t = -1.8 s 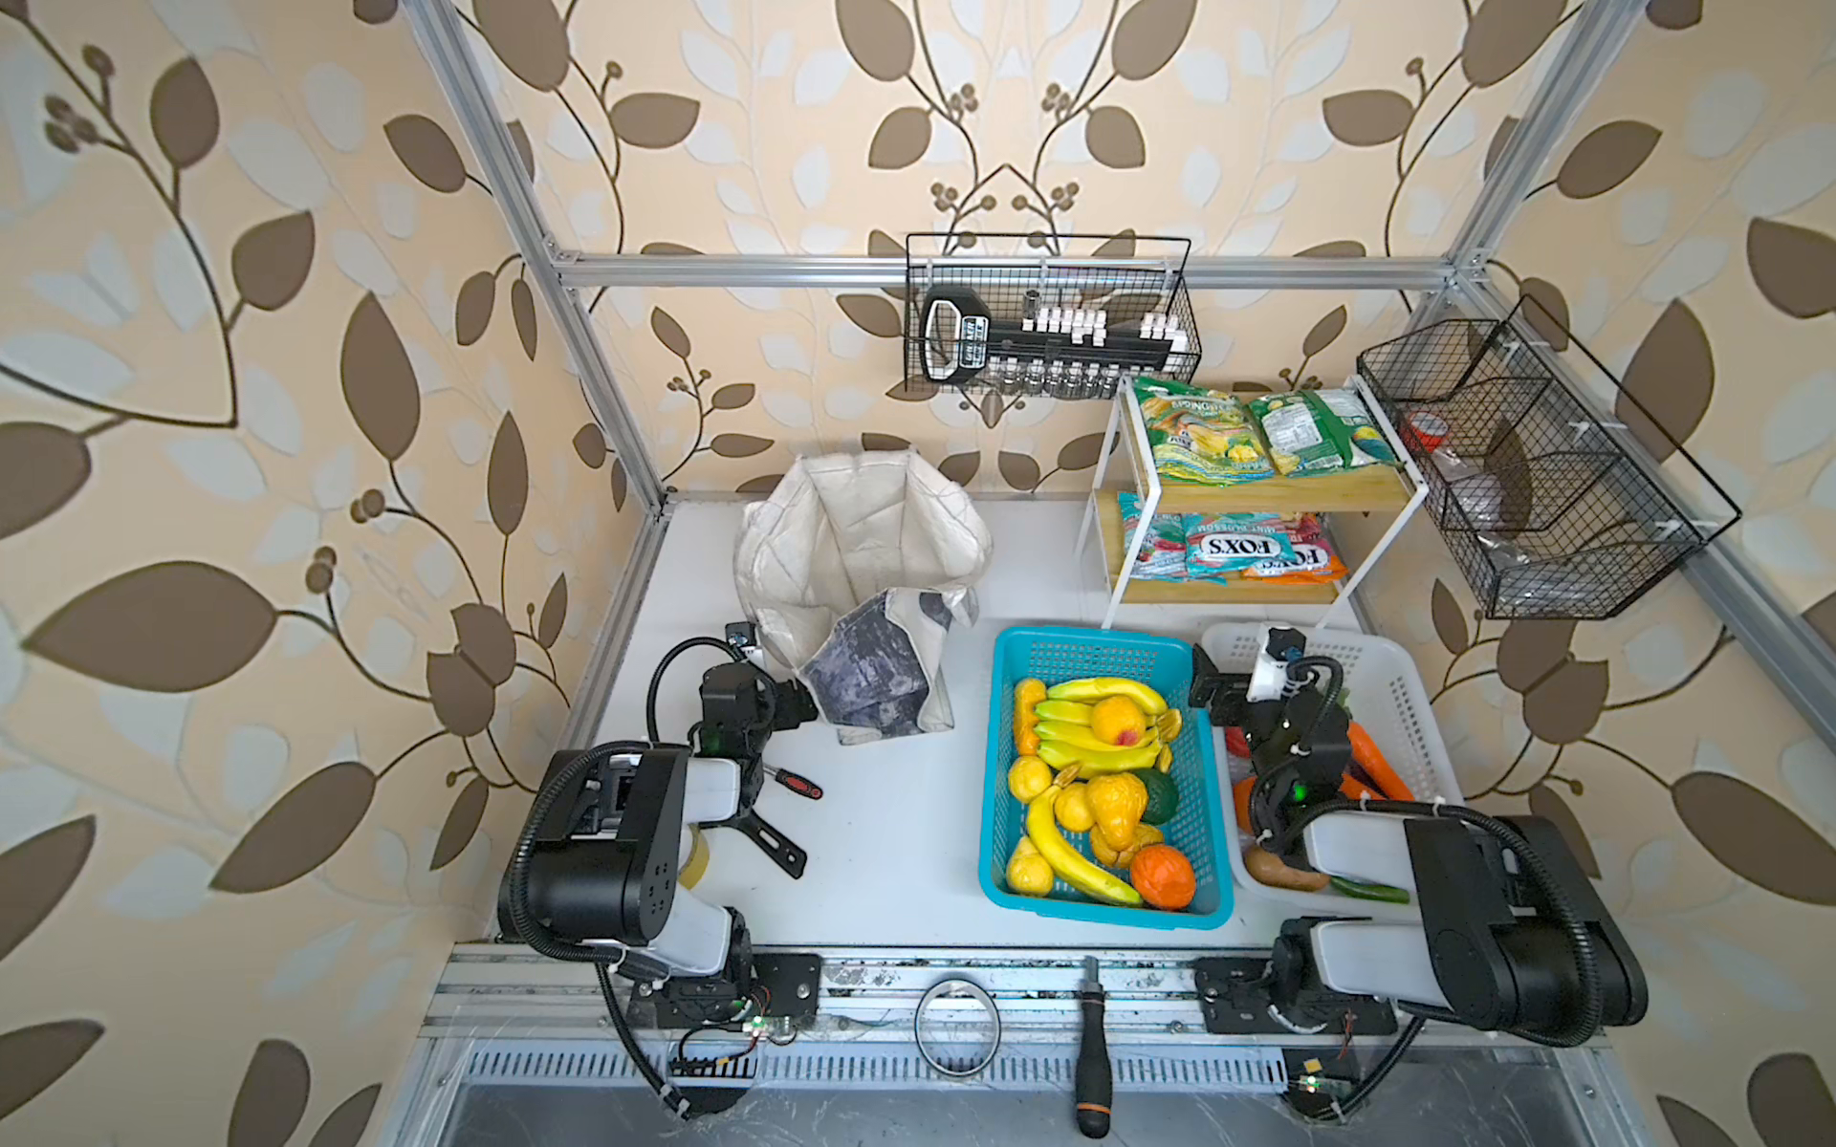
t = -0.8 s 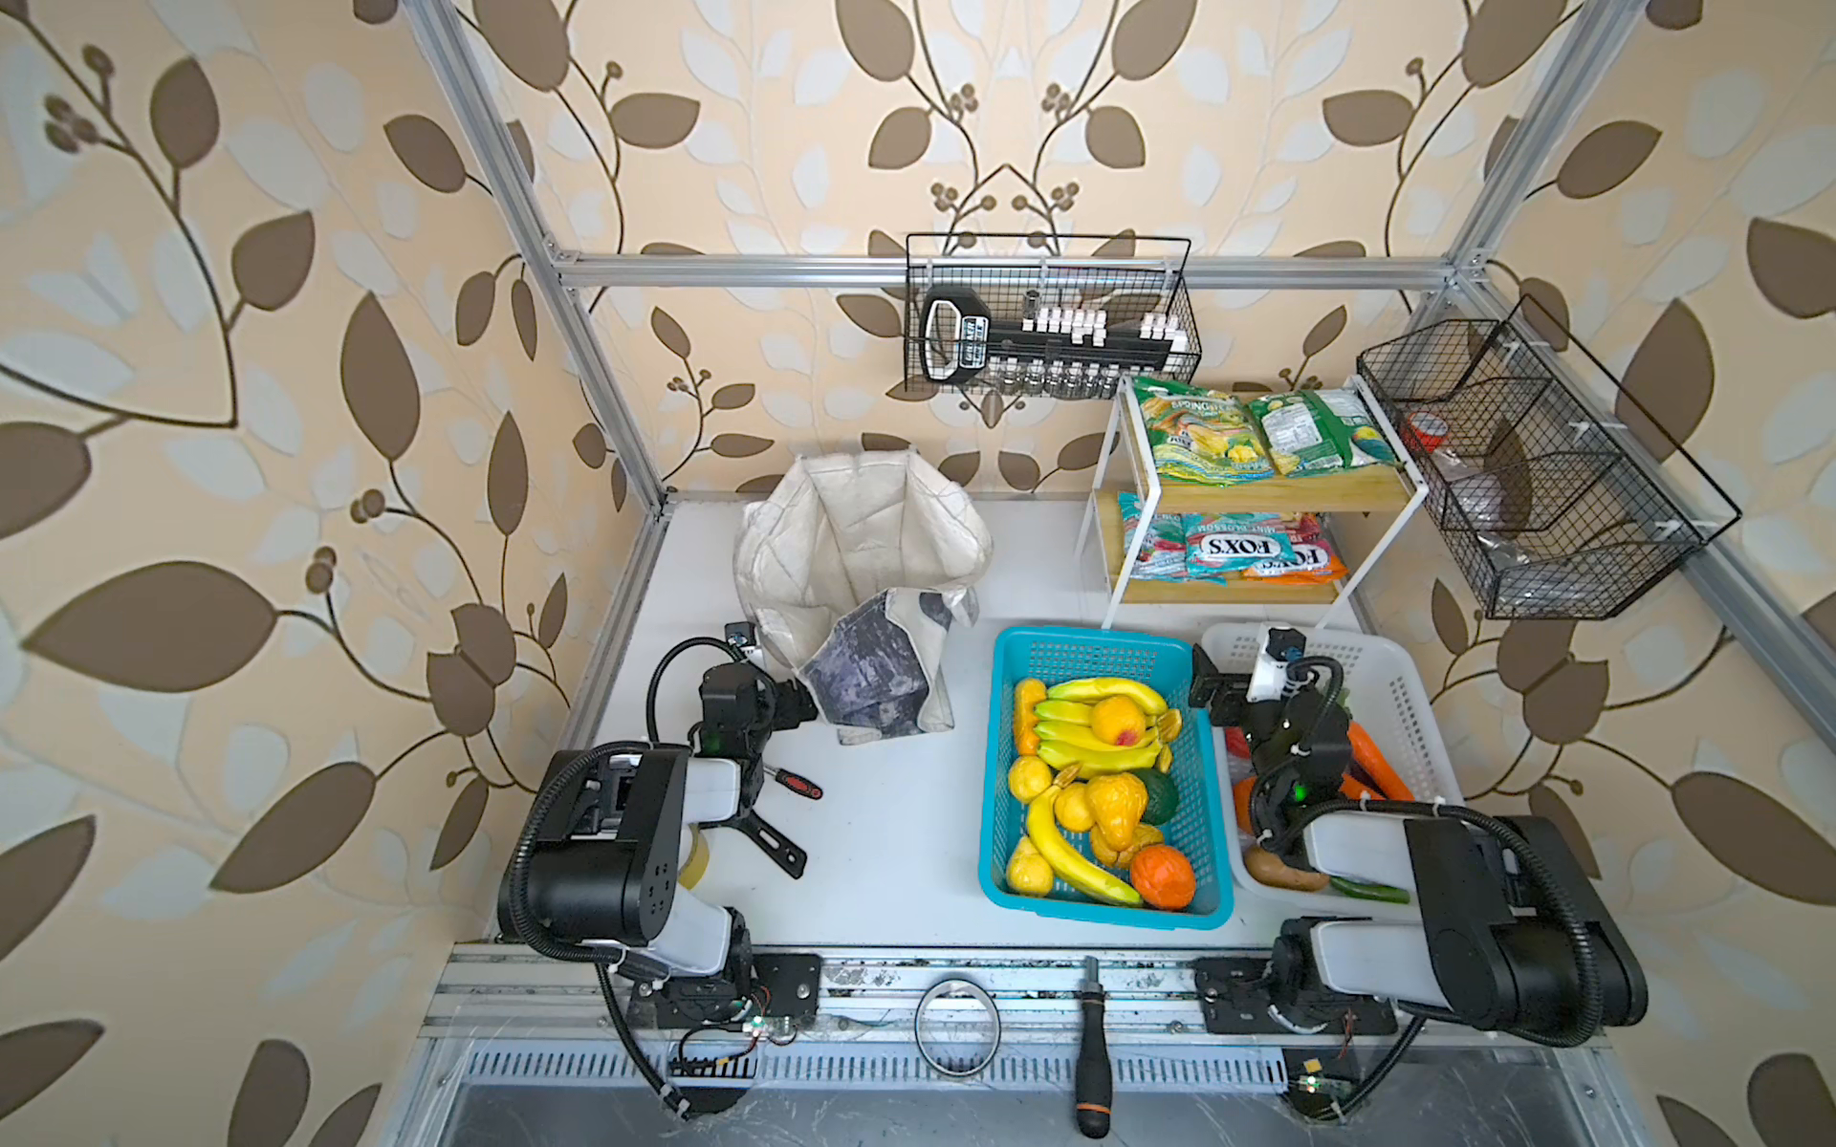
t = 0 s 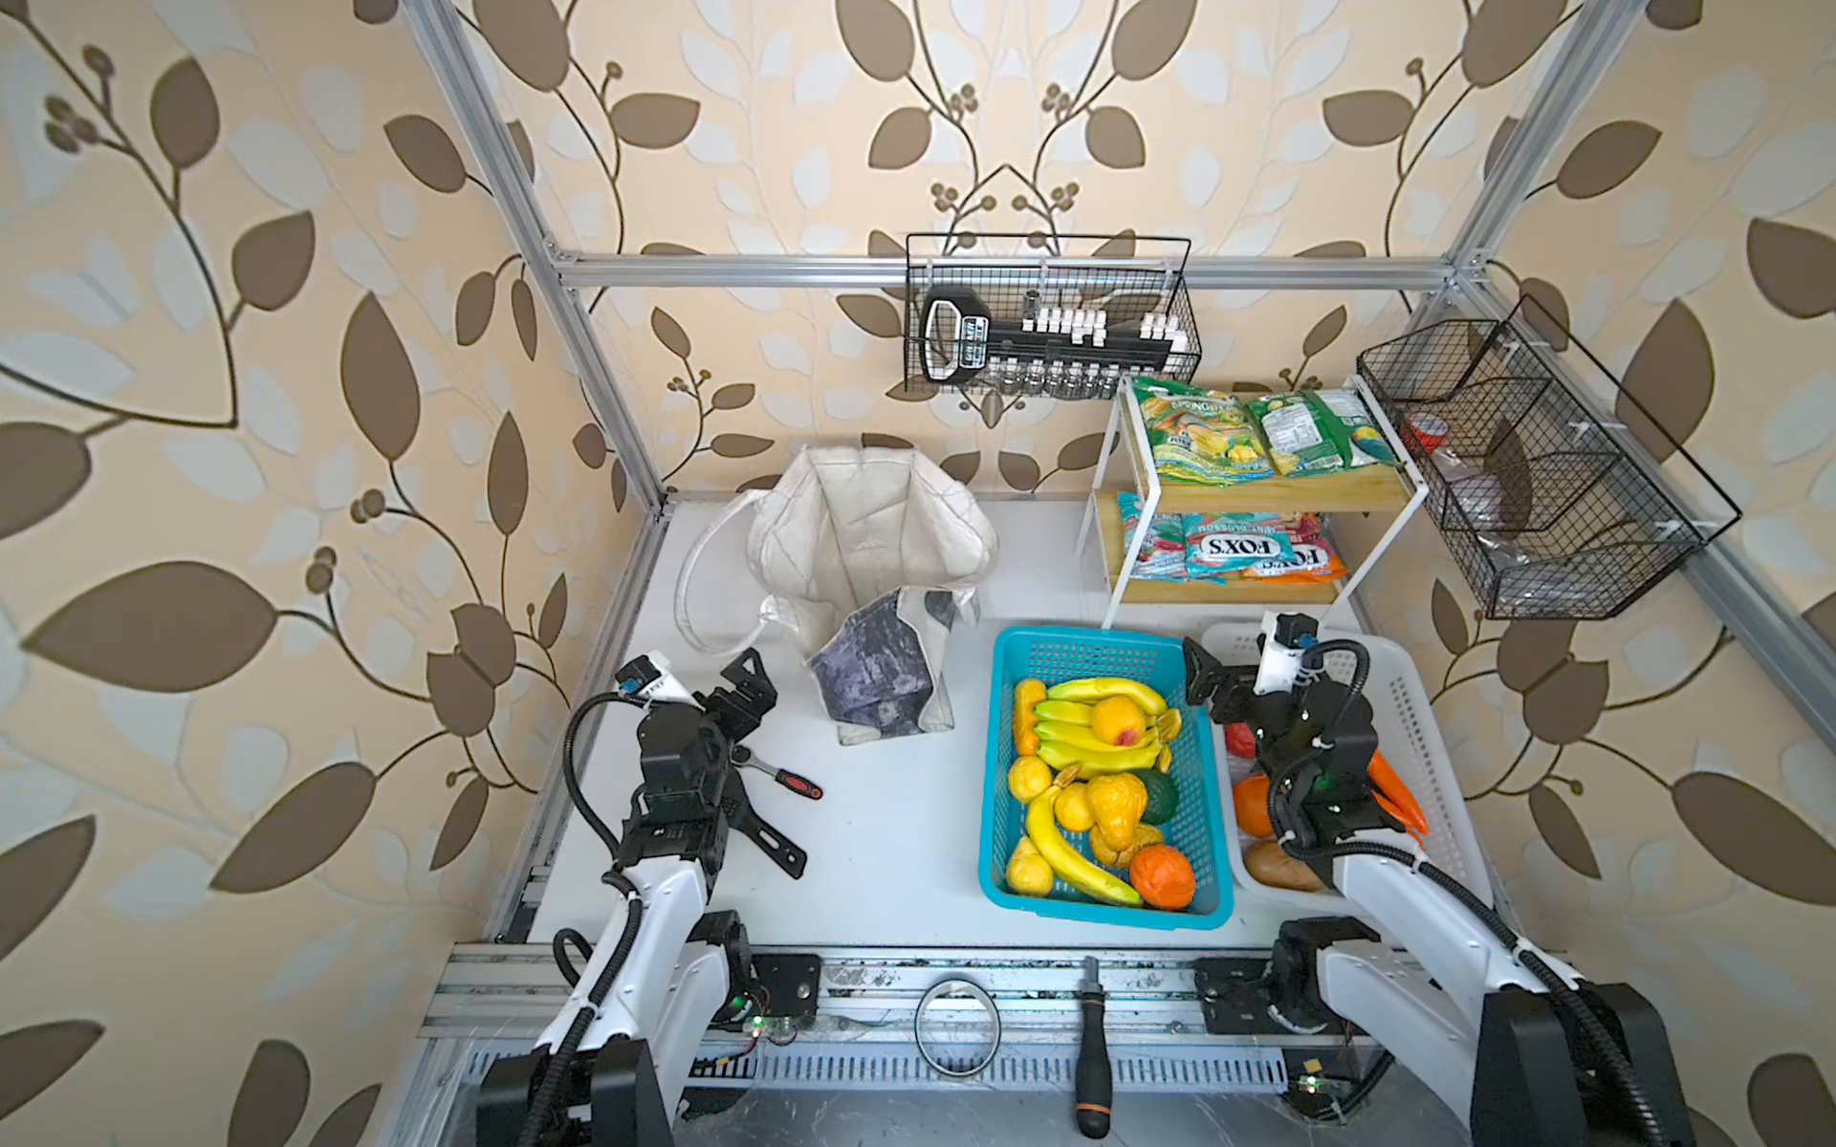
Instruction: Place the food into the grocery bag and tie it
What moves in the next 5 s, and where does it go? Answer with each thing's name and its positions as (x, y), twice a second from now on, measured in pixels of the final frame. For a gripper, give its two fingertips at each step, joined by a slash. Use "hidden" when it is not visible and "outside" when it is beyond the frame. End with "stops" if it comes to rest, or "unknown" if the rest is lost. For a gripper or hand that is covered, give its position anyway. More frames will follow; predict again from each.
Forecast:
cream canvas grocery bag: (869, 585) (863, 588) (862, 588) (862, 592) (862, 607) (867, 649) (869, 651) (866, 651) (866, 656) (878, 662) (892, 675)
robot's left gripper: (700, 690)/(751, 653) (736, 693)/(748, 652) (719, 604)/(754, 558) (765, 598)/(772, 593) (781, 600)/(781, 600) (801, 636)/(801, 636) (799, 627)/(799, 627) (801, 635)/(801, 635) (799, 635)/(800, 634) (800, 639)/(800, 638) (783, 667)/(783, 666)
robot's right gripper: (1186, 642)/(1256, 639) (1162, 641)/(1225, 634) (1084, 638)/(1142, 611) (1025, 642)/(1085, 608) (1011, 614)/(1070, 589) (990, 643)/(1038, 631) (968, 675)/(1006, 672) (961, 676)/(988, 676) (972, 684)/(994, 684) (1007, 659)/(1009, 659) (1063, 659)/(1065, 659)

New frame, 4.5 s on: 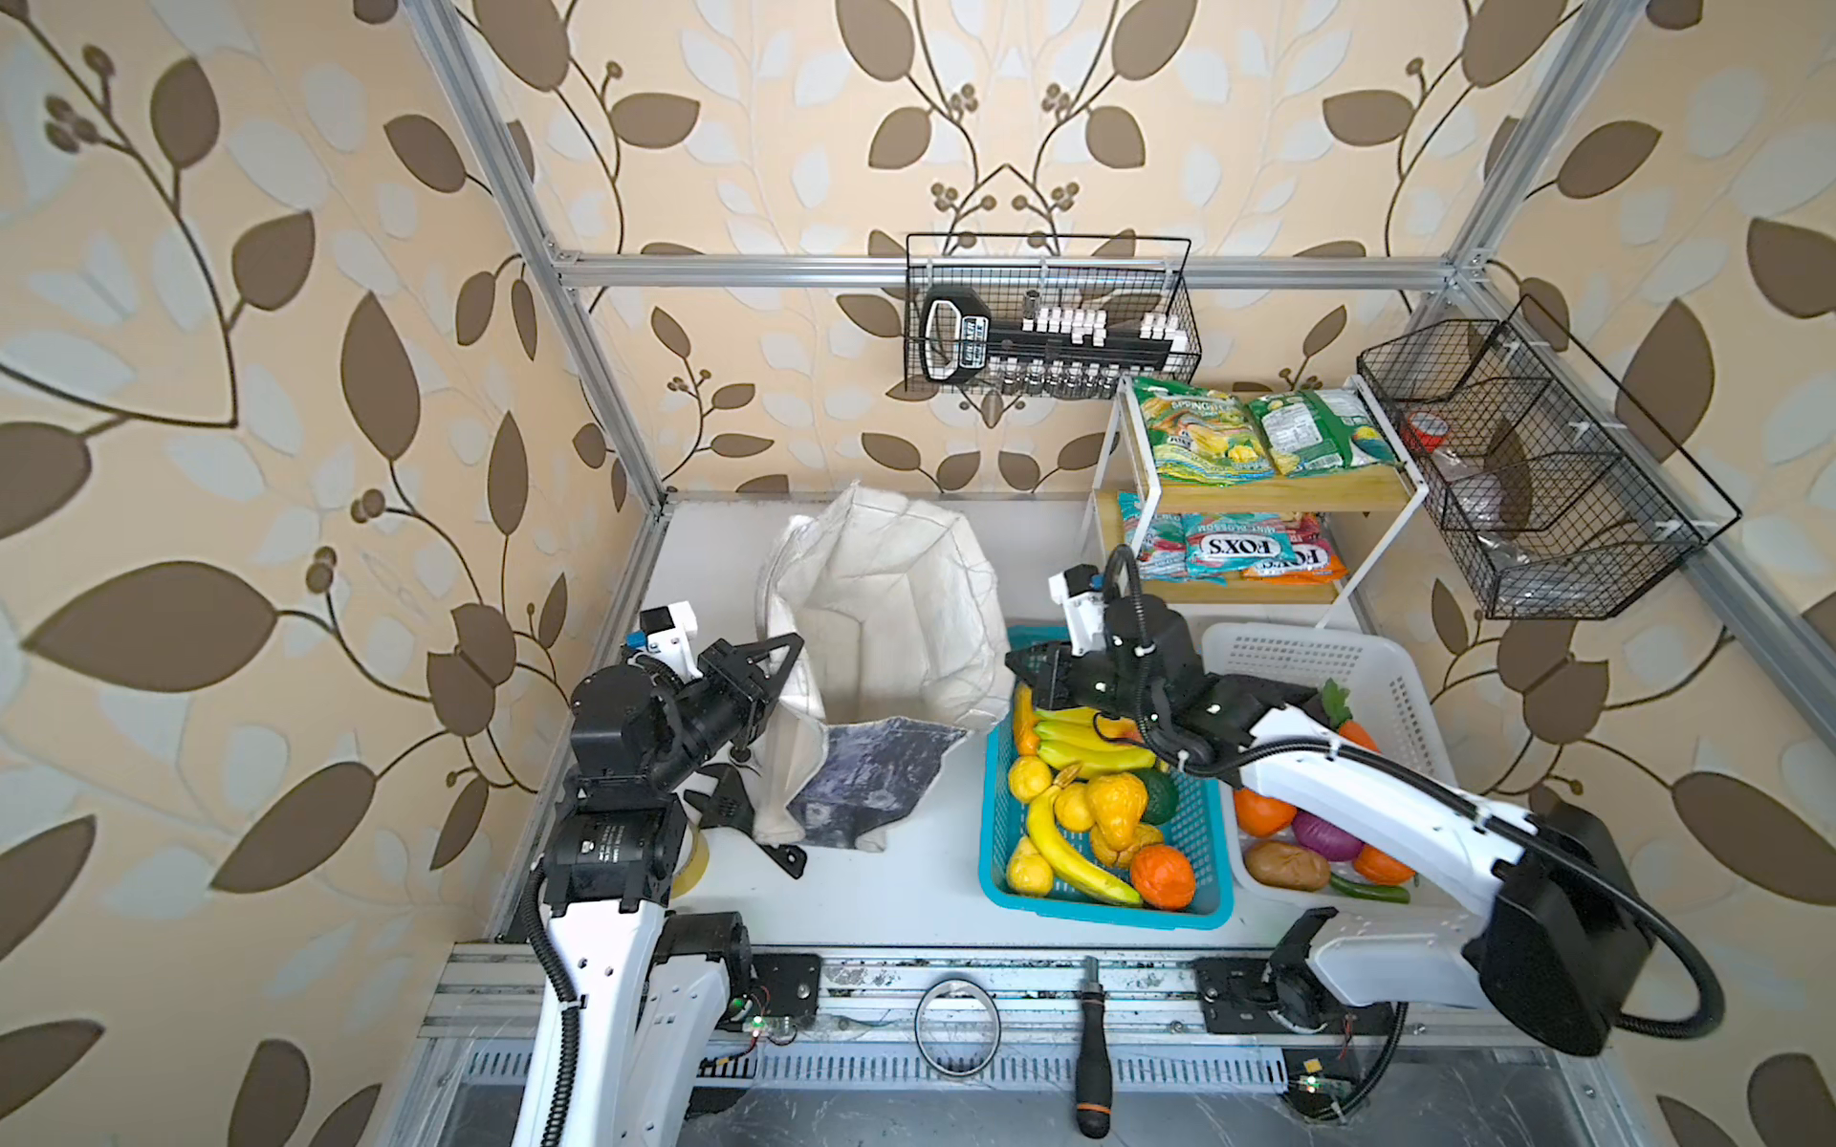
cream canvas grocery bag: (878, 662) (892, 675) (892, 686) (883, 693) (881, 684) (883, 688) stops
robot's left gripper: (800, 639)/(800, 638) (783, 667)/(783, 666) (780, 696)/(781, 695) (785, 696)/(792, 692) (762, 677)/(762, 677) (757, 677)/(758, 676) (788, 696)/(788, 696) stops
robot's right gripper: (1007, 659)/(1009, 659) (1063, 659)/(1065, 659) (1023, 678)/(1039, 674) (988, 690)/(1015, 684) (1017, 676)/(1018, 676) (1046, 666)/(1048, 665) (1005, 690)/(1008, 689) (1016, 662)/(1082, 635) (1125, 692)/(1188, 678) (1102, 795)/(1161, 778) (1087, 801)/(1144, 785)

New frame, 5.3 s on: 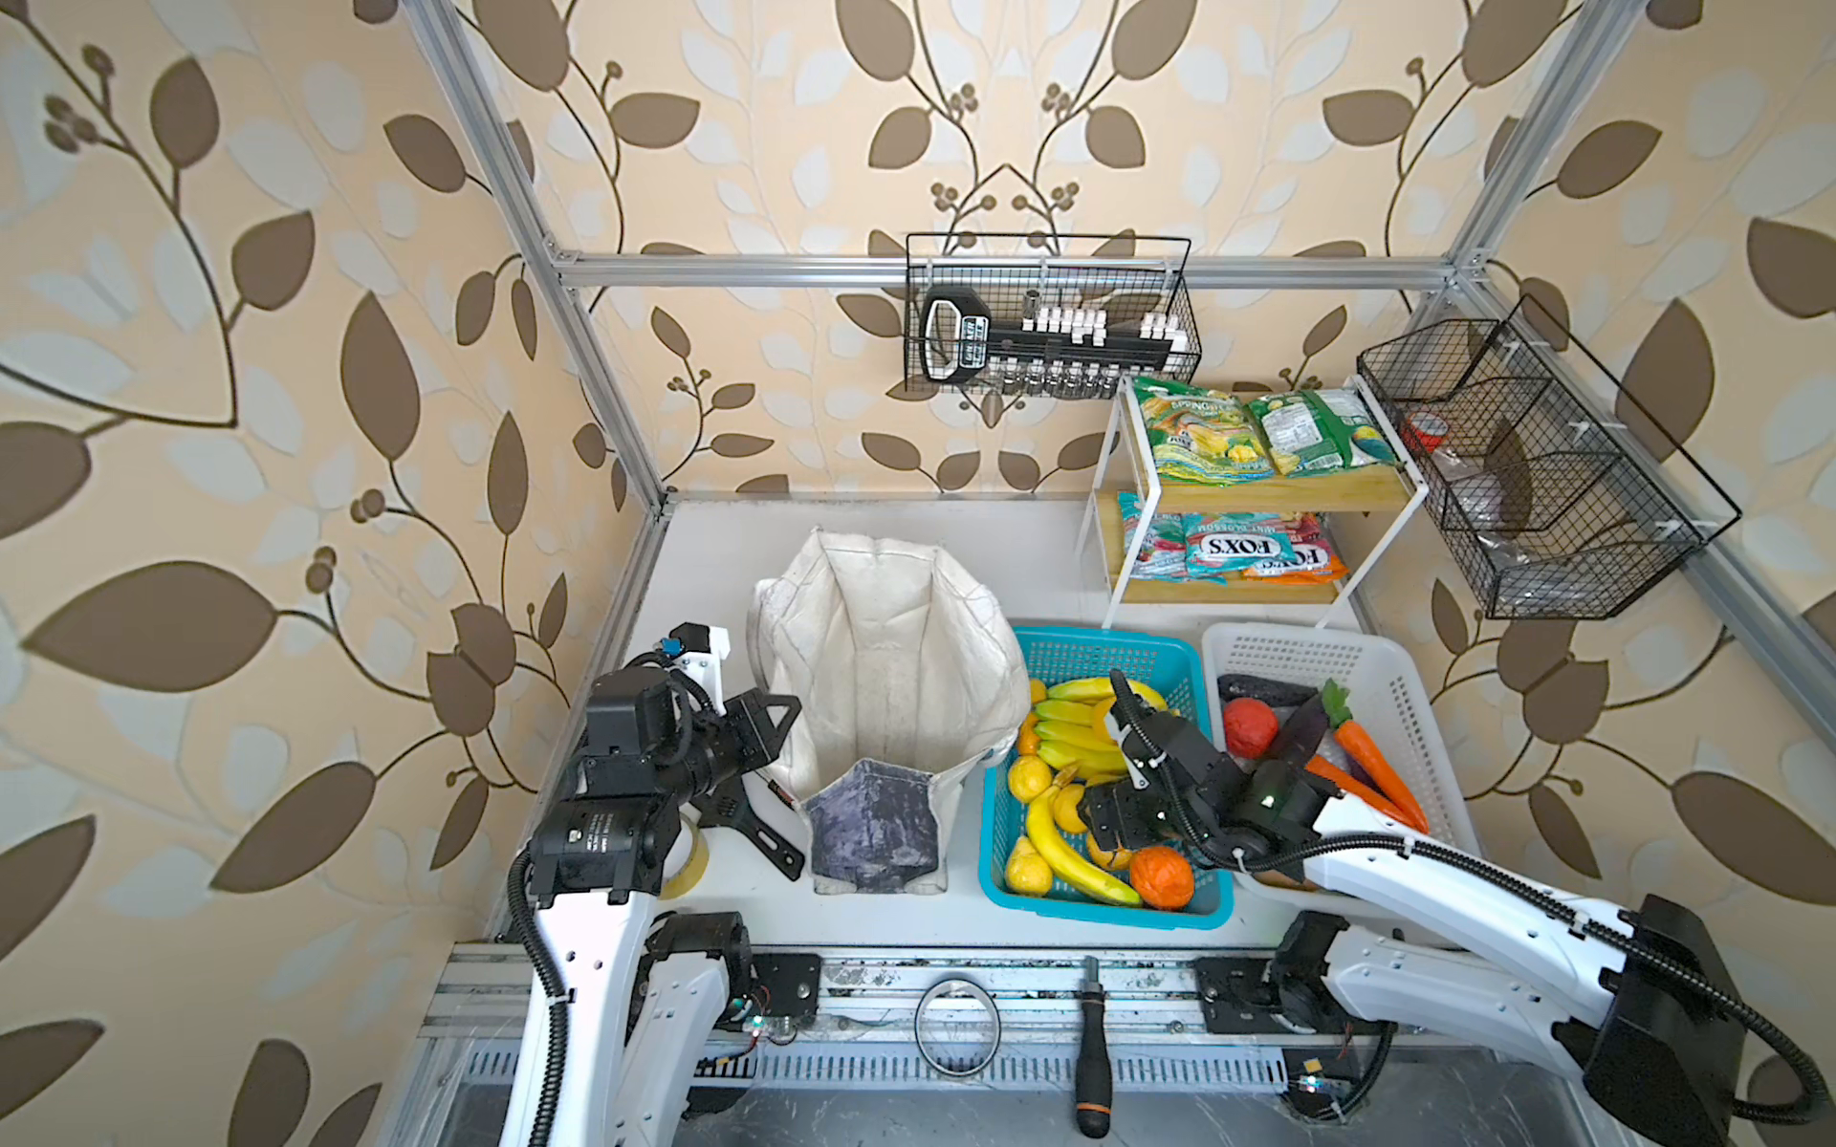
golden yellow pear: (1113, 809) (1117, 781) (1121, 753) (1119, 723) (1041, 660) (895, 665) (886, 725) hidden hidden (898, 730) (898, 725)
robot's right gripper: (1081, 811)/(1142, 793) (1080, 802)/(1135, 788) (1096, 784)/(1146, 772) (1091, 710)/(1139, 697) (1018, 658)/(1063, 640) (876, 666)/(918, 644) (853, 715)/(892, 696) (861, 724)/(900, 709) (864, 720)/(910, 703) (852, 707)/(913, 683) (861, 612)/(934, 581)

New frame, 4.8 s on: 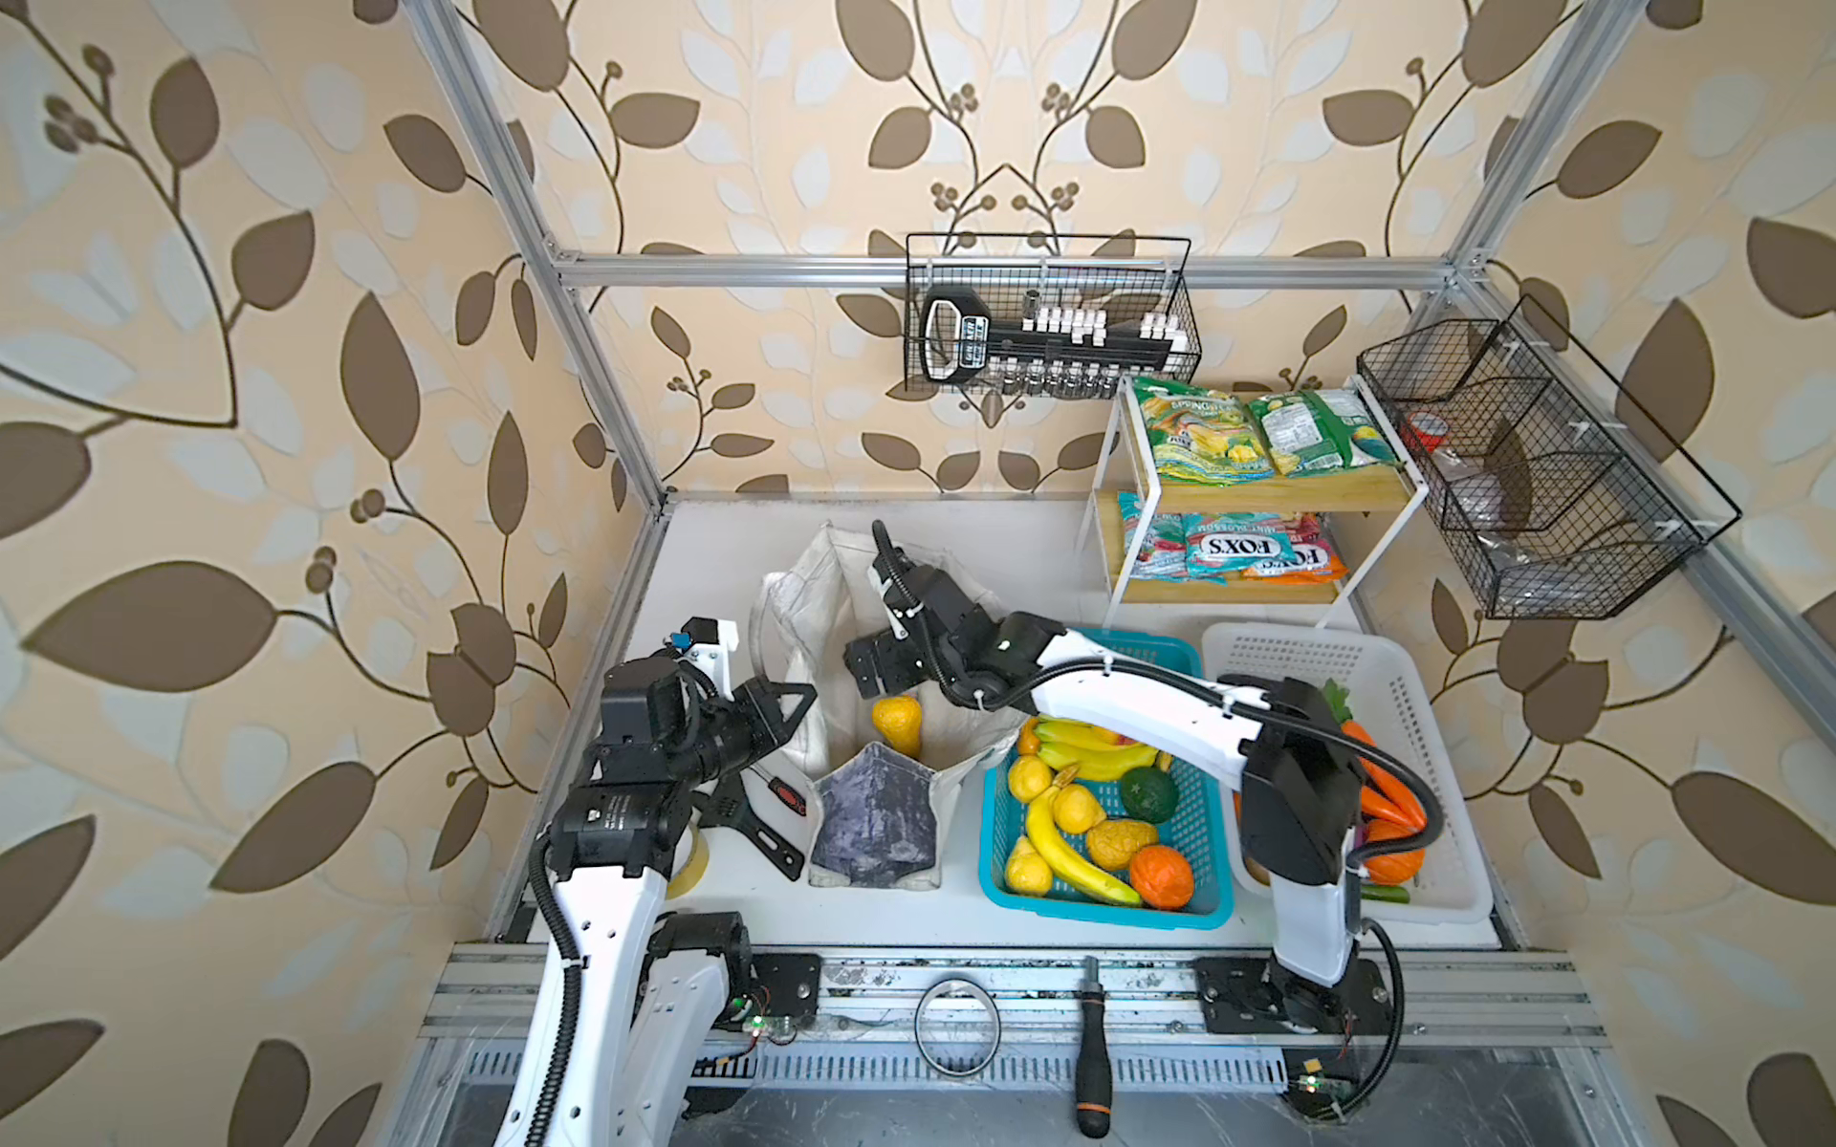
robot's right gripper: (848, 658)/(915, 631) (907, 601)/(986, 558) (1096, 637)/(1170, 619) (1095, 698)/(1162, 689) (1105, 736)/(1171, 723) (1084, 771)/(1152, 751) (1053, 792)/(1116, 769) (1100, 825)/(1162, 805) (1070, 817)/(1124, 800) (1060, 821)/(1103, 809) (1060, 812)/(1097, 803)

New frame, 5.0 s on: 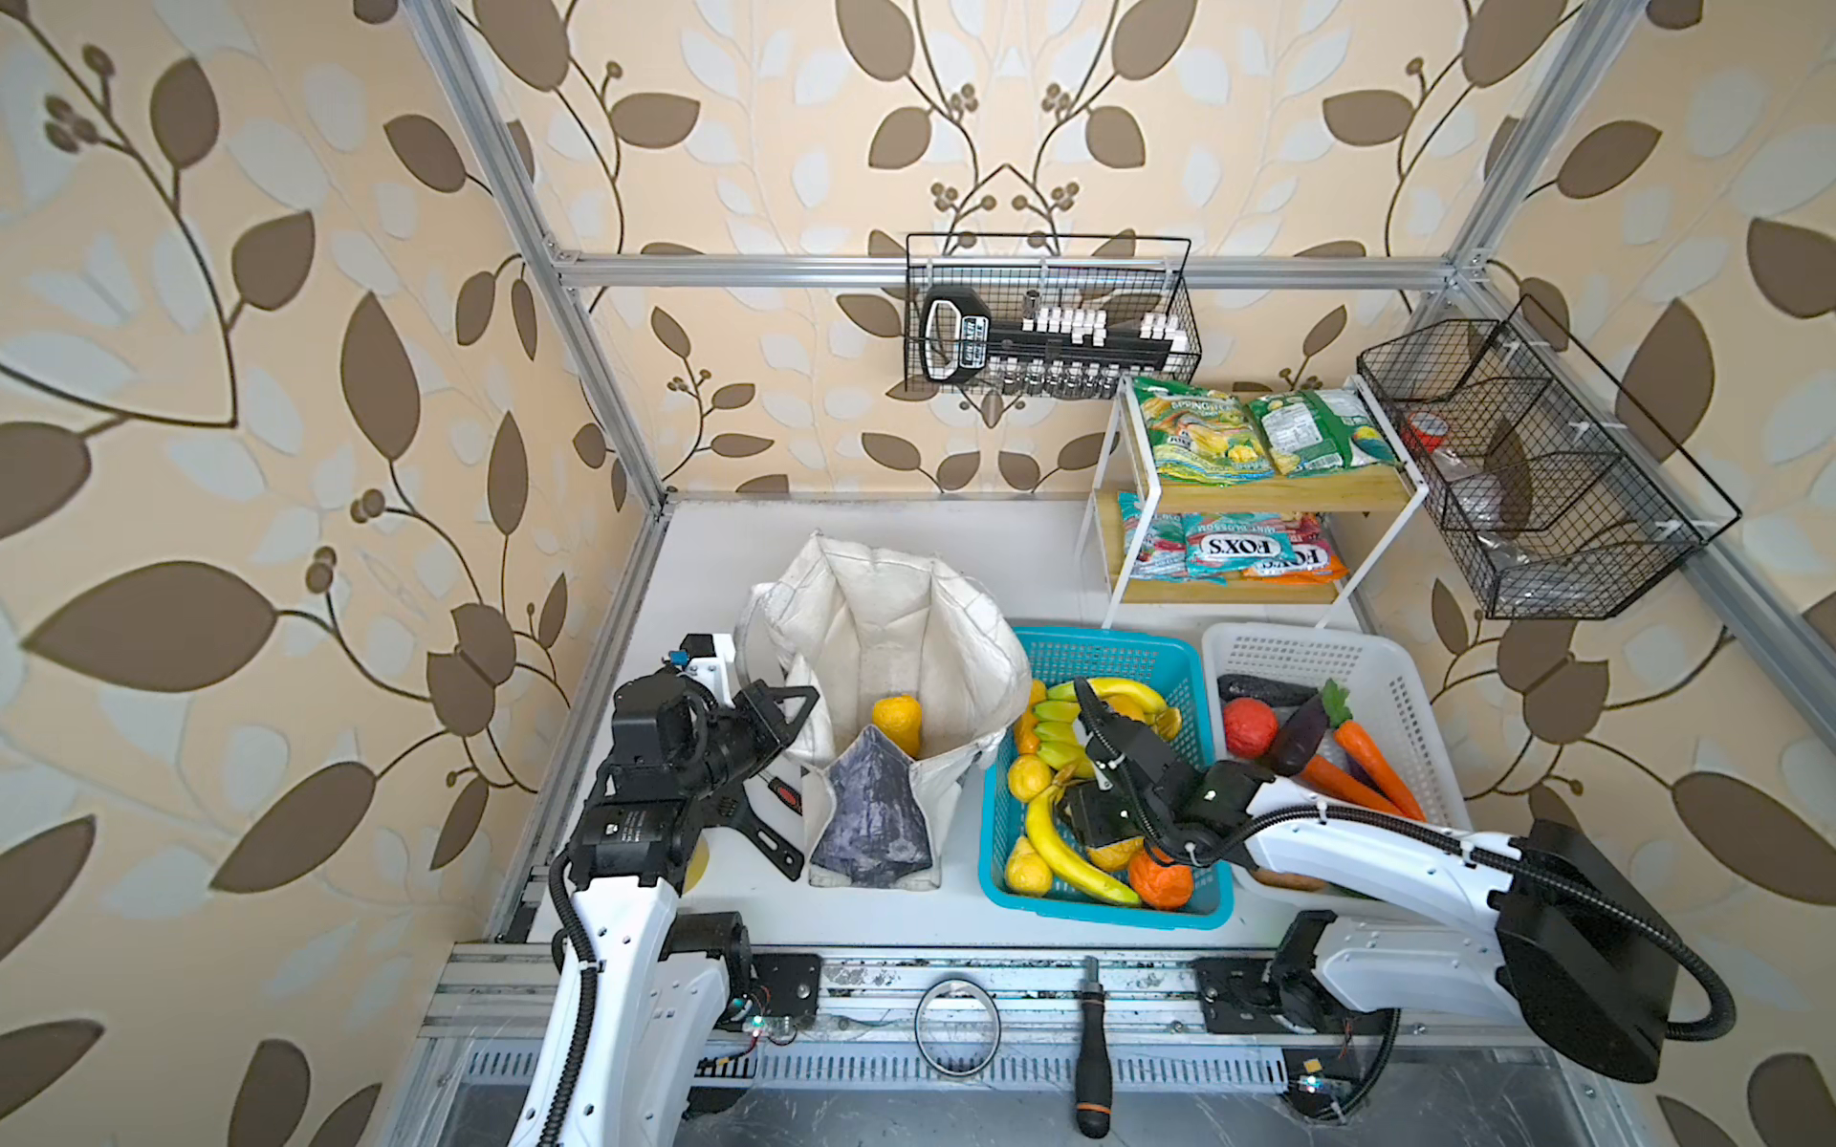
yellow lemon: (1079, 803) (1100, 773) (1111, 713) (991, 677) hidden hidden hidden (875, 746) stops
robot's right gripper: (1061, 811)/(1097, 802) (1081, 780)/(1116, 774) (1098, 726)/(1133, 718) (994, 669)/(1030, 652) (854, 702)/(888, 681) (864, 732)/(896, 712) (864, 747)/(900, 725) (856, 725)/(918, 689) (976, 586)/(1047, 550) (1182, 489)/(1255, 491) (1229, 453)/(1277, 468)

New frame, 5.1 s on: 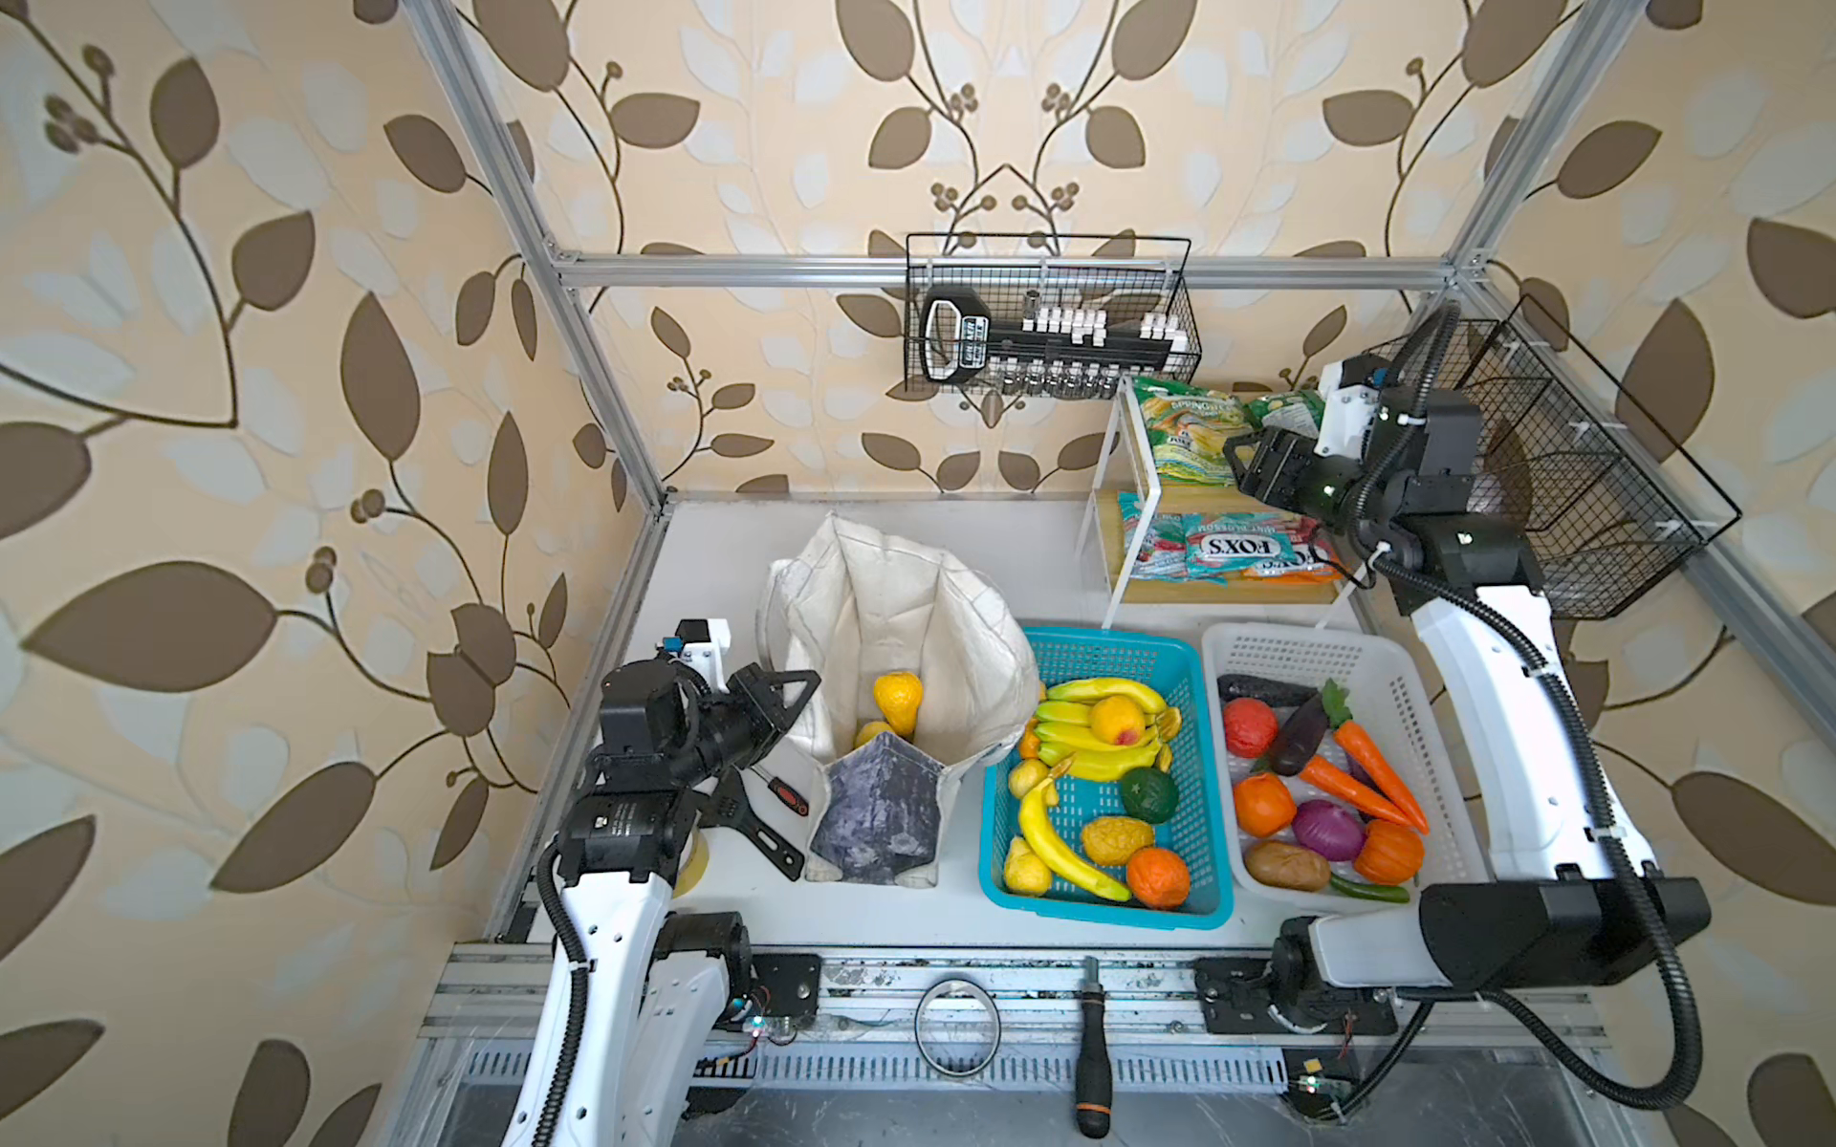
green and yellow snack packet: (1199, 433) (1199, 433) (1199, 433) (1199, 433) (1199, 433) (1199, 433) (1199, 433) (1199, 433) (1199, 433) (1208, 430) (1248, 427)
robot's right gripper: (1228, 445)/(1275, 460) (1213, 450)/(1257, 463) (1219, 444)/(1267, 458) (1211, 446)/(1271, 459) (1240, 492)/(1300, 506) (1247, 429)/(1294, 446) (1232, 444)/(1274, 460) (1231, 448)/(1267, 466) (1245, 458)/(1257, 464) (1256, 436)/(1257, 437) (1280, 383)/(1282, 384)

